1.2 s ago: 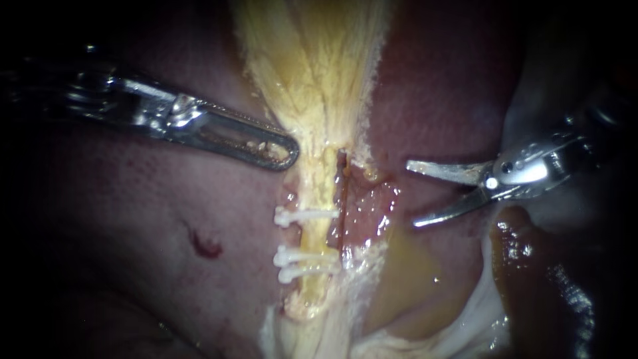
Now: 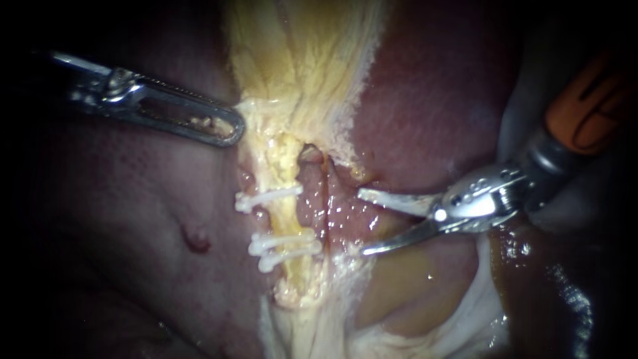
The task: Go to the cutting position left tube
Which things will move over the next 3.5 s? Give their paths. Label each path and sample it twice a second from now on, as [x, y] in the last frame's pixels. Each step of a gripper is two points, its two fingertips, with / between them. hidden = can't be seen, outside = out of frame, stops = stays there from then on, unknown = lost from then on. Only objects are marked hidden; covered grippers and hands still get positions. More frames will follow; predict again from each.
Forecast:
left gripper: [242, 128]/[240, 132] [246, 130]/[244, 134] [250, 132]/[248, 136] [252, 132]/[250, 136] stops
right gripper: [359, 193]/[363, 252] [331, 195]/[333, 250] [304, 196]/[304, 247] [287, 209]/[289, 260] [268, 218]/[269, 267] [245, 212]/[242, 259] [229, 219]/[231, 269] [218, 227]/[226, 280]

